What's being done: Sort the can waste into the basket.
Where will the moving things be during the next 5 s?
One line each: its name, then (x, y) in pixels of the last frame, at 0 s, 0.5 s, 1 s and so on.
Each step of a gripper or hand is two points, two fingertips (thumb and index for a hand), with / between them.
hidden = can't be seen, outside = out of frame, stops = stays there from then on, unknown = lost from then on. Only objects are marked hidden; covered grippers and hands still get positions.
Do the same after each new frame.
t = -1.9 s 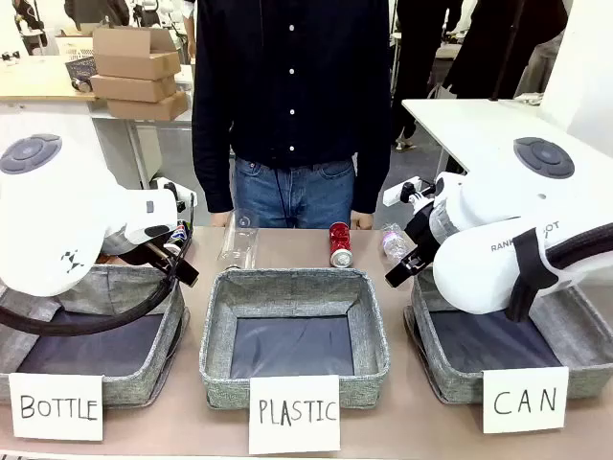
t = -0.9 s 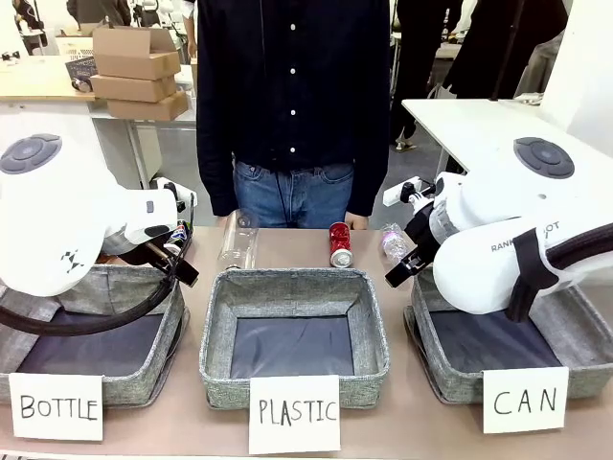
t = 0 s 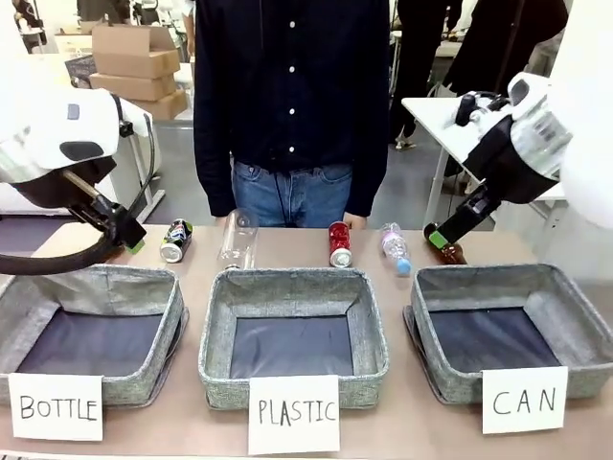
large clear plastic bottle: (239, 242) (239, 242) (239, 242) (238, 242) (245, 195) (263, 77) (266, 68) (265, 232) (285, 339) stops
hand on the left: (230, 232)/(224, 241) (231, 232)/(225, 241) (253, 194)/(251, 205) (258, 212)/(240, 221) (264, 186)/(236, 193) (278, 72)/(255, 80) (268, 67)/(252, 89) (264, 227)/(252, 259) (281, 270)/(269, 284) (247, 196)/(241, 207) (233, 210)/(227, 220)
robot's left gripper: (140, 246)/(96, 216) (129, 154)/(106, 157) (105, 138)/(117, 168) (142, 175)/(145, 202) (127, 165)/(134, 193) stops
robot's right gripper: (467, 213)/(435, 239) (475, 209)/(459, 194) (468, 194)/(478, 141) (473, 201)/(479, 148) (473, 201)/(479, 147) (396, 196)/(370, 163) (378, 242)/(342, 226) (379, 249)/(342, 237) (362, 251)/(326, 246) (355, 246)/(323, 244) (349, 255)/(331, 255)

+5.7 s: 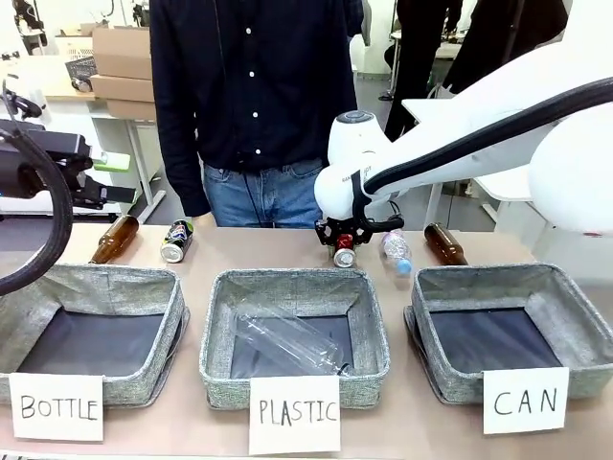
red can: (344, 245) (413, 264) (482, 283) (503, 304) (491, 327) (484, 340) stops
brown glass bottle: (114, 241) (114, 241) (114, 241) (150, 177) (209, 70) (196, 113) (110, 301) (94, 341) (106, 343) (111, 344) (111, 344)
hand on the left: (215, 230)/(207, 239) (181, 235)/(163, 239) (148, 240)/(120, 239) (169, 177)/(142, 178) (227, 69)/(208, 75) (215, 107)/(189, 118) (134, 292)/(85, 302) (168, 270)/(135, 276) (233, 198)/(230, 207) (221, 229)/(214, 239) (220, 228)/(213, 238)
hand on the right: outside outside (341, 230)/(348, 239) (340, 230)/(347, 239) (338, 229)/(346, 239) (337, 229)/(345, 238) (338, 227)/(345, 234) (337, 227)/(344, 233) (331, 228)/(339, 236) stops
robot's left gripper: (129, 166)/(136, 194) (130, 166)/(136, 194) (130, 166)/(136, 194) (130, 166)/(136, 194) (130, 166)/(136, 194) (130, 166)/(136, 194) (130, 166)/(136, 194) (130, 166)/(136, 194) (130, 166)/(136, 194) (130, 166)/(136, 194) (144, 176)/(127, 195)
robot's right gripper: (350, 254)/(333, 254) (368, 240)/(350, 241) (478, 283)/(460, 289) (532, 295)/(513, 299) (537, 296)/(506, 302) (541, 290)/(500, 297) (487, 254)/(469, 230) (479, 250)/(467, 219) stops

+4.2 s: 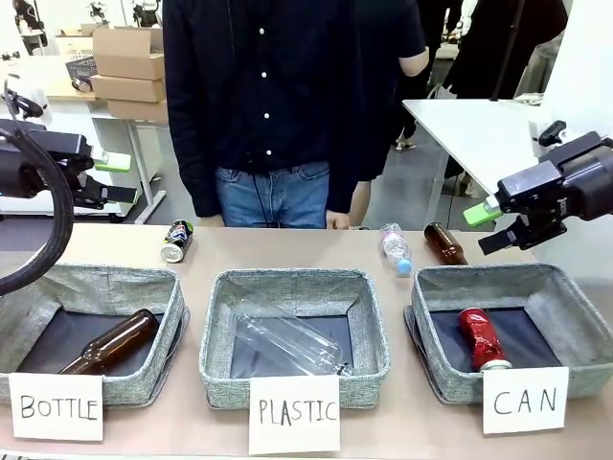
black soda can: (176, 241) (176, 241) (176, 241) (176, 241) (176, 241) (176, 241) (176, 241) (177, 240) (180, 240) (163, 241) (141, 243)
small water bottle with blue cap: (396, 248) (396, 248) (396, 248) (396, 248) (396, 248) (329, 83) (304, 25) (313, 79) (340, 297) (346, 340) (345, 340)
hand on the left: (223, 230)/(216, 239) (219, 229)/(212, 239) (221, 228)/(215, 238) (232, 228)/(226, 238) (243, 228)/(237, 238) (243, 227)/(236, 238) (241, 228)/(234, 238) (238, 228)/(232, 237) (234, 226)/(227, 235) (228, 227)/(221, 237) (221, 229)/(215, 239)
hand on the right: (329, 228)/(336, 237) (327, 229)/(334, 238) (329, 227)/(337, 236) (354, 238)/(369, 241) (378, 248)/(401, 246) (317, 91)/(327, 84) (291, 30)/(301, 20) (293, 71)/(314, 66) (316, 271)/(354, 291) (322, 290)/(354, 310) (324, 263)/(345, 278)
robot's left gripper: (130, 166)/(136, 194) (130, 166)/(136, 194) (154, 178)/(123, 192) (172, 208)/(132, 215) (182, 208)/(143, 216) (197, 223)/(161, 232) (198, 235)/(164, 244) (197, 238)/(170, 246) (189, 246)/(179, 249) (191, 244)/(177, 248) (183, 220)/(169, 224)

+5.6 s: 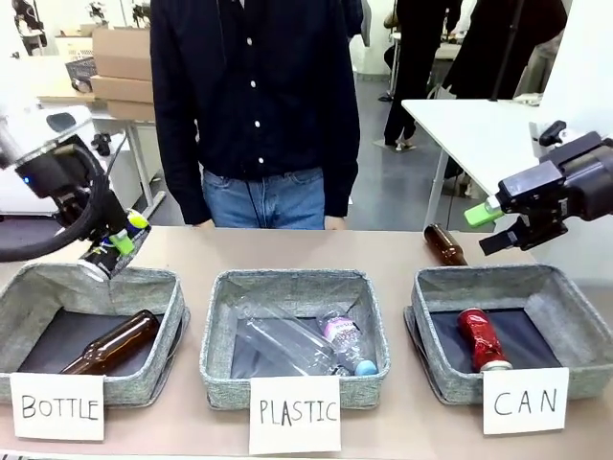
red can: (484, 340) (484, 340) (484, 340) (484, 340) (484, 340) (484, 340) (484, 340) (495, 338) (501, 336) stops
black soda can: (115, 245) (160, 226) (237, 210) (393, 226) (487, 238) (490, 242) (492, 246) (476, 311) (469, 342) stops
brown glass bottle: (445, 246) (445, 246) (445, 246) (445, 246) (422, 210) (363, 120) (305, 30) (294, 11) stops
hand on the left: (214, 231)/(208, 241) (222, 229)/(216, 239) (233, 228)/(227, 238) (237, 228)/(231, 238) (239, 228)/(233, 238) (239, 228)/(232, 238) (239, 228)/(232, 238) (239, 228)/(232, 238) (241, 228)/(235, 238) (241, 228)/(234, 238) (252, 199)/(248, 211)
hand on the right: (326, 230)/(333, 240) (328, 229)/(336, 237) (344, 229)/(352, 235) (395, 236)/(410, 243) (404, 204)/(420, 209) (350, 113)/(358, 115) (296, 22)/(296, 20) (287, 4)/(285, 1) stops
robot's left gripper: (129, 251)/(117, 254) (145, 239)/(133, 242) (252, 213)/(248, 210) (404, 223)/(396, 217) (516, 257)/(500, 254) (509, 251)/(493, 247) (512, 254)/(484, 246) (515, 253)/(478, 244) (500, 234)/(459, 234) (350, 152)/(316, 186) (176, 132)/(180, 194)
robot's right gripper: (482, 250)/(468, 220) (484, 246)/(470, 217) outside outside outside outside outside outside outside (596, 200)/(592, 159) (422, 215)/(412, 160)

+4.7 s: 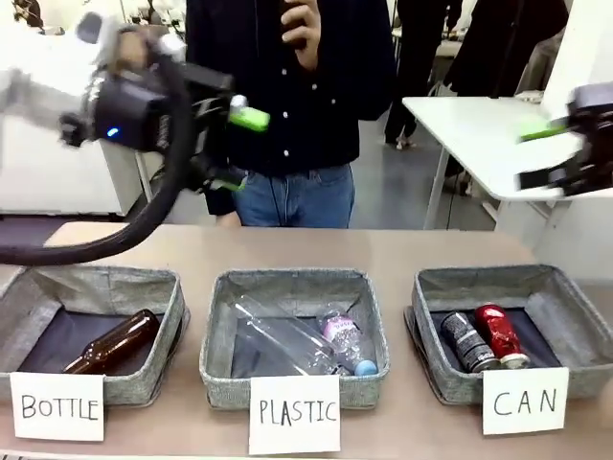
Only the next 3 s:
brown glass bottle: (294, 11) (291, 13) (287, 12) (209, 60) (56, 324) (72, 338) (75, 341)
hand on the left: (240, 228)/(234, 238) (260, 179)/(257, 193) (284, 2)/(312, 10) (219, 57)/(208, 61) (59, 329)/(27, 320) (130, 204)/(115, 213) (196, 212)/(186, 223)
hand on the right: (286, 3)/(284, 0) (283, 5)/(282, 4) (290, 5)/(285, 1) (318, 191)/(322, 204) (338, 224)/(344, 229) (335, 226)/(341, 231) (327, 227)/(335, 233)
robot's left gripper: (271, 129)/(252, 180) (139, 128)/(154, 192) (165, 142)/(172, 203) stops
robot's right gripper: (521, 184)/(519, 137) (399, 232)/(387, 175) (411, 218)/(401, 161) stops

